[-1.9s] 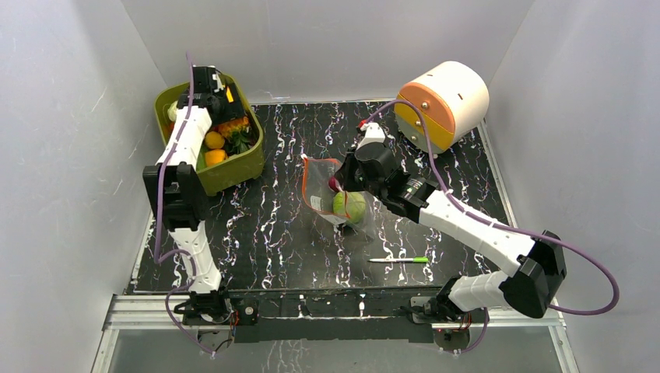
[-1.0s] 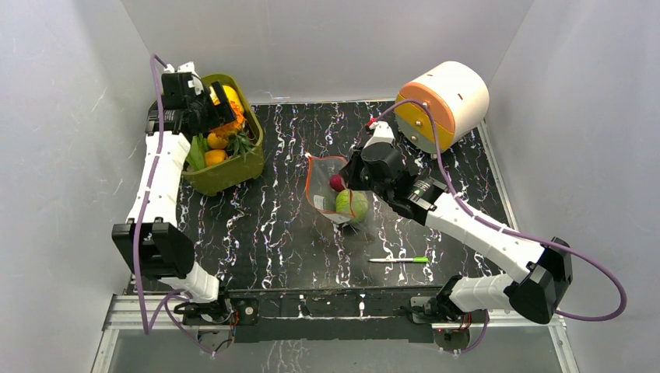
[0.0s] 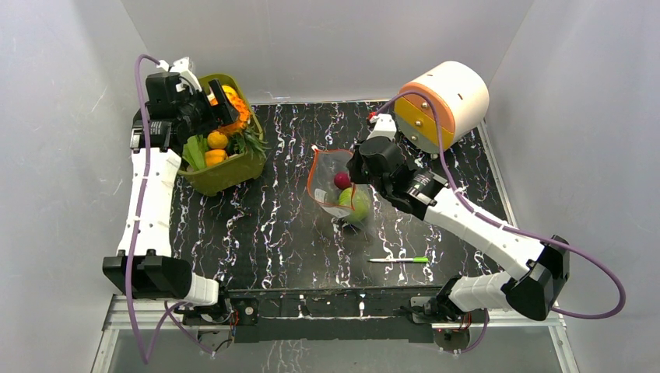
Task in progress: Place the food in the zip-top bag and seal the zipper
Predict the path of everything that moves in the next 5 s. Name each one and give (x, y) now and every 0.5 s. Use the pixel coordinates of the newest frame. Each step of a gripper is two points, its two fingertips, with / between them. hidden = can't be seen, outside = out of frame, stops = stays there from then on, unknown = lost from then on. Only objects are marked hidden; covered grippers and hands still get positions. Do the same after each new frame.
orange toy pineapple: (239, 124) (265, 136) (296, 164) (317, 188) (329, 202) (331, 203) (331, 207) (328, 212) (324, 207) stops
clear zip-top bag with orange zipper: (340, 189) (347, 179) (349, 176) (344, 178) (340, 183) (338, 191) (342, 197) (341, 199) (338, 197) stops
green toy cabbage: (354, 203) (358, 191) (361, 190) (355, 192) (354, 194) (349, 203) (354, 209) (353, 205) stops
robot's left gripper: (214, 121)/(238, 113) (240, 132)/(261, 127) (280, 163)/(292, 160) (305, 185)/(312, 184) (316, 197)/(322, 195) (315, 199)/(325, 194) (316, 205)/(327, 200) (312, 204)/(327, 199) (307, 198)/(324, 193) (305, 192)/(326, 186) (299, 178)/(321, 172)
robot's right gripper: (350, 163)/(350, 163) (364, 148)/(364, 148) (363, 144)/(363, 144) (356, 147)/(356, 147) (345, 156)/(345, 156) (337, 173)/(337, 173) (334, 173)/(334, 173) (325, 186)/(325, 186) (324, 183)/(324, 183) (322, 181)/(322, 181) (327, 178)/(327, 178)

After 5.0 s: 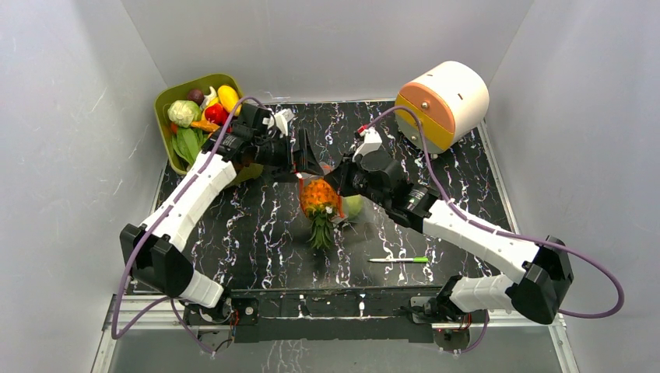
orange toy pineapple: (321, 206) (323, 209) (323, 210) (323, 210) (325, 208) (325, 206) (326, 203) (326, 200) (333, 202) (337, 201) (337, 207)
green toy cabbage: (348, 204) (347, 206) (346, 206) (345, 206) (346, 206) (343, 207) (337, 209) (332, 210) (331, 215) (327, 218) (331, 221)
purple-red toy sweet potato: hidden hidden hidden hidden hidden hidden hidden hidden hidden (301, 193) (314, 191)
robot's left gripper: (300, 180)/(323, 174) (283, 192)/(301, 190) (291, 203)/(300, 202) (298, 199)/(306, 199) (305, 194)/(310, 193) (309, 191)/(309, 191) (307, 178)/(307, 178) (306, 184)/(306, 184) (315, 175)/(315, 175) (316, 182)/(316, 182) (317, 181)/(317, 181)
robot's right gripper: (326, 176)/(326, 176) (330, 178)/(330, 178) (331, 178)/(331, 178) (331, 178)/(331, 178) (331, 178)/(331, 178) (333, 177)/(333, 177) (341, 174)/(341, 174) (342, 166)/(342, 166) (350, 166)/(350, 166) (357, 168)/(357, 168) (357, 168)/(357, 168)

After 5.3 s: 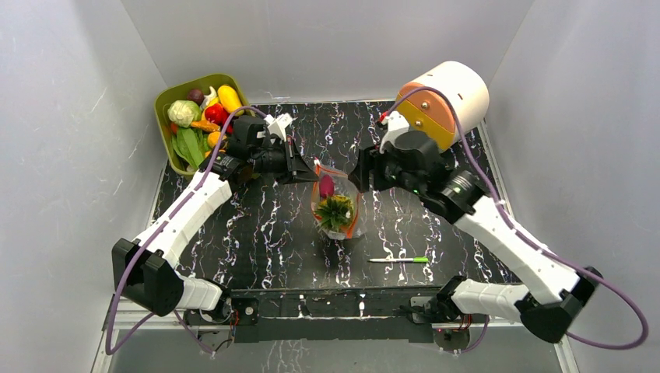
orange toy pineapple: (336, 212) (335, 213) (332, 213) (334, 205) (335, 196) (337, 190) (340, 188) (344, 187) stops
green toy cabbage: (336, 222) (339, 222) (339, 222) (336, 220) (333, 218) (329, 215) stops
purple-red toy sweet potato: (327, 189) (333, 186) hidden hidden hidden (305, 192) (303, 191) stops
robot's right gripper: (351, 176)/(368, 170) (343, 208)/(355, 186) (327, 233)/(335, 205) (333, 207)/(336, 200) (340, 186)/(340, 186) (342, 185)/(342, 185) (332, 185)/(333, 185) (339, 179)/(355, 172) (367, 168)/(379, 163) (373, 166)/(384, 162) (368, 191)/(378, 188)

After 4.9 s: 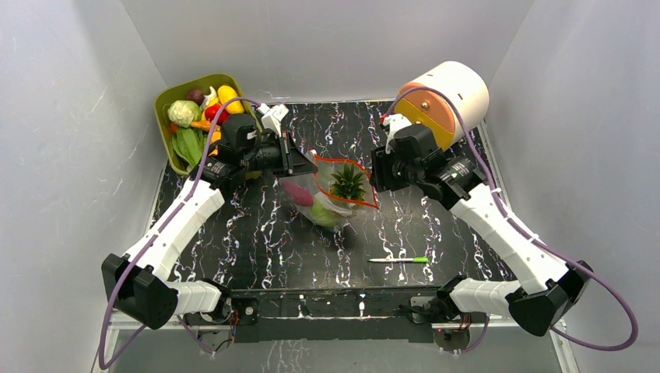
clear zip-top bag with orange zipper: (331, 193) (334, 189) (338, 184) (347, 187) (349, 193) (350, 196) (350, 196) (354, 194) stops
green toy cabbage: (326, 211) (331, 207) (337, 202) (360, 209) (365, 213) (367, 214) (367, 214) (371, 214) (373, 213) stops
purple-red toy sweet potato: (298, 194) (303, 189) (308, 183) (336, 187) (341, 183) (342, 181) (339, 179) hidden hidden hidden hidden
robot's right gripper: (372, 180)/(382, 177) (366, 181)/(366, 181) (375, 183)/(375, 183) (371, 178)/(372, 178) (368, 178)/(381, 170) (334, 195)/(347, 178) (335, 198)/(346, 183) (333, 177)/(337, 175) (332, 179)/(335, 178) stops

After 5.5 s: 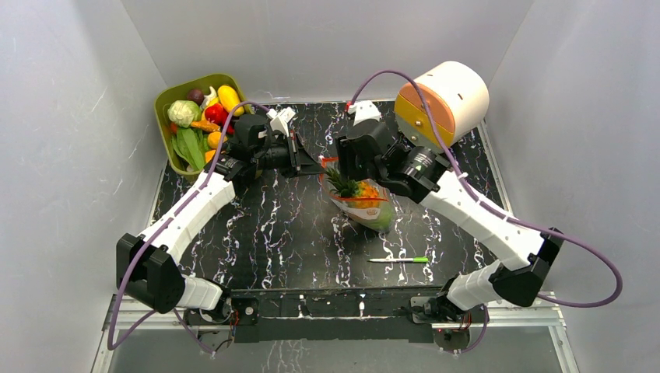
orange toy pineapple: (356, 190) (355, 189) (354, 189) (353, 189) (352, 189) (351, 189) (350, 195) (351, 203) (353, 205) (353, 212) (351, 205)
green toy cabbage: (377, 215) (377, 216) (374, 216) (371, 216) (368, 217) (365, 217) (361, 217) (357, 216) (360, 220) (364, 228) (363, 229)
robot's right gripper: (341, 166)/(355, 162) (355, 169)/(376, 162) (372, 172)/(388, 167) (355, 166)/(371, 159) (333, 180)/(349, 168) (335, 171)/(335, 171) (339, 178)/(340, 178) (341, 179)/(342, 179) (339, 186)/(340, 185) (338, 192)/(346, 190) (346, 175)/(359, 171)

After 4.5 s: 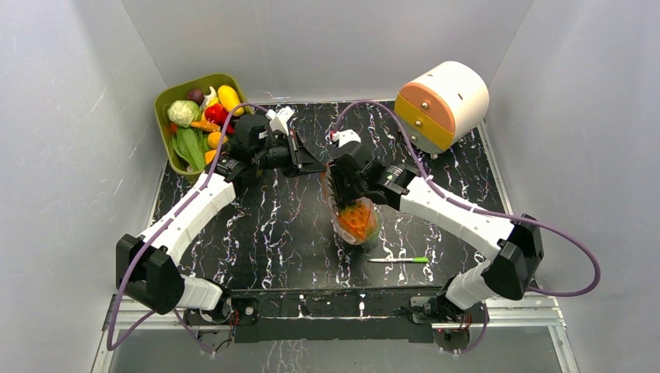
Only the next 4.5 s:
orange toy pineapple: (353, 212) (351, 205) (348, 199) (331, 192) (328, 198) (325, 205) (323, 214) (322, 220) stops
clear zip-top bag with orange zipper: (352, 204) (351, 202) (349, 199) (332, 190) (329, 197) (327, 204) (326, 210) stops
green toy cabbage: (364, 228) (363, 229) (361, 228) (346, 214) (348, 218) stops
robot's left gripper: (326, 168)/(326, 168) (326, 164)/(326, 164) (324, 164)/(324, 164) (309, 161)/(309, 161) (292, 161)/(308, 159) (259, 147)/(289, 142) (219, 140)/(240, 133) (186, 153)/(209, 144) (186, 155)/(205, 148) (191, 158)/(204, 154)
robot's right gripper: (338, 192)/(344, 190) (343, 174)/(356, 170) (365, 188)/(368, 187) (355, 176)/(355, 176) (347, 177)/(347, 177) (343, 184)/(343, 184) (340, 187)/(340, 187) stops

